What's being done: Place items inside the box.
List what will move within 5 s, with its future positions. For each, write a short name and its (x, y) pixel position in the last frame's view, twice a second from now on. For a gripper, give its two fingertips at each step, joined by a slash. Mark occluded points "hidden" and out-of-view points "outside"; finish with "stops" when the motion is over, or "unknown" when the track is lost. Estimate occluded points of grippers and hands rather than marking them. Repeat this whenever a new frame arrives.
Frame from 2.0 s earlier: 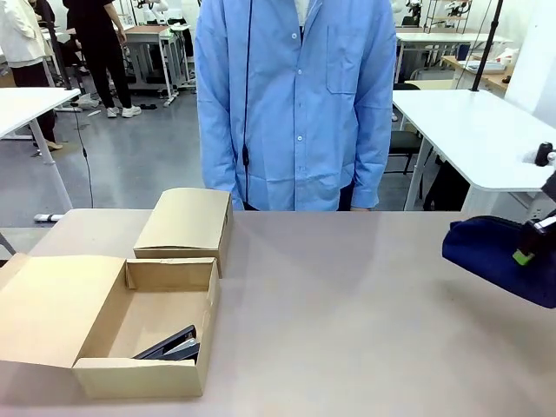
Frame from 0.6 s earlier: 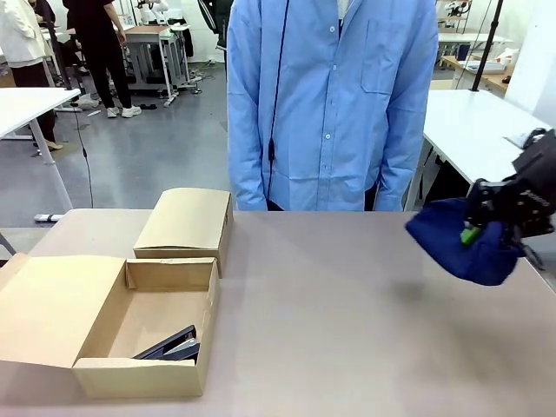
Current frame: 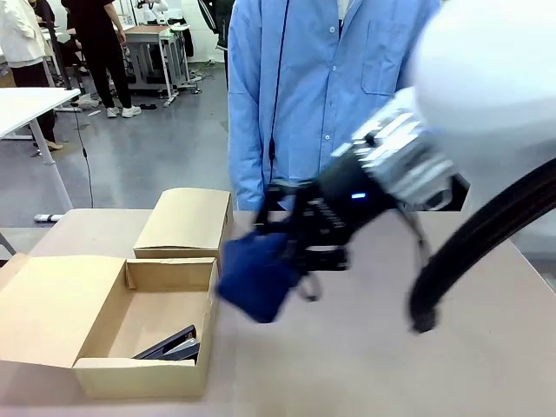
navy blue zippered pouch: (259, 276) (187, 281) (170, 286) (154, 290) (137, 295) (140, 288) (124, 308) (122, 318) (132, 318) stops
robot's right gripper: (267, 268)/(263, 264) (198, 272)/(195, 268) (183, 266)/(179, 263) (152, 297)/(148, 295) (140, 297)/(135, 295) (158, 275)/(154, 273) (125, 314)/(121, 312) (130, 320)/(127, 318) (140, 326)/(136, 324) (147, 327)/(128, 319) (152, 308)/(122, 292)

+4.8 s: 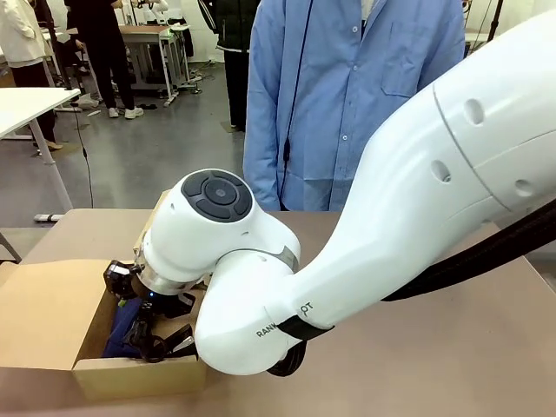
robot's right gripper: (157, 319)/(118, 300) (174, 306)/(132, 278) (141, 379)/(88, 342) (158, 370)/(108, 336) (138, 337)/(95, 293) (175, 332)/(146, 267) (175, 332)/(146, 267) (175, 332)/(146, 267) (205, 323)/(181, 255) (197, 323)/(169, 258) (299, 308)/(270, 265)

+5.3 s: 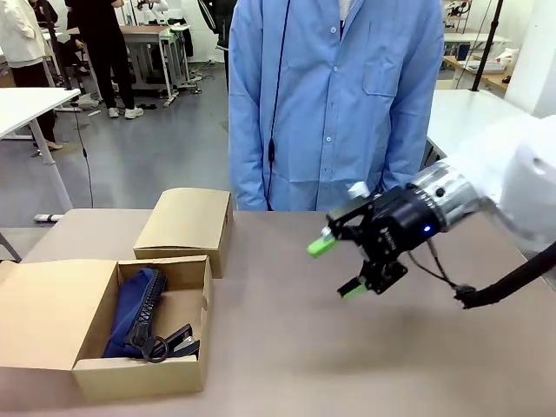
robot's left gripper: outside outside outside outside outside outside (12, 157)/(17, 162) outside outside outside outside
robot's right gripper: (338, 291)/(311, 248) (392, 207)/(388, 158) (455, 222)/(456, 171) (445, 221)/(444, 171) stops

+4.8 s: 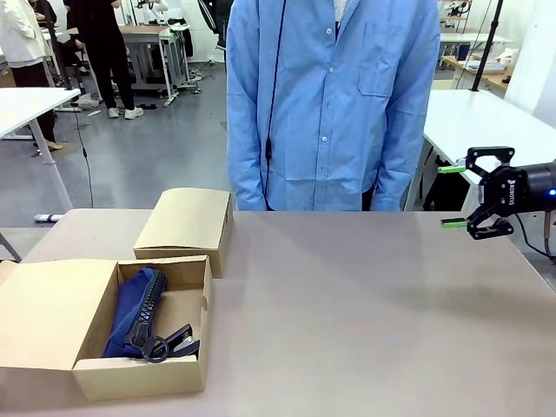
cardboard box with hinged lid: (110, 324) (110, 324) (108, 320) (107, 313) (111, 307) (139, 316) (148, 329) (148, 330) (148, 326) stops
robot's left gripper: outside outside outside/(26, 292) outside/(21, 264) (0, 280)/(40, 244) (93, 276)/(121, 244) (141, 316)/(166, 286) (142, 329)/(167, 292) (142, 325)/(166, 287) (57, 268)/(101, 236) (32, 223)/(44, 229)

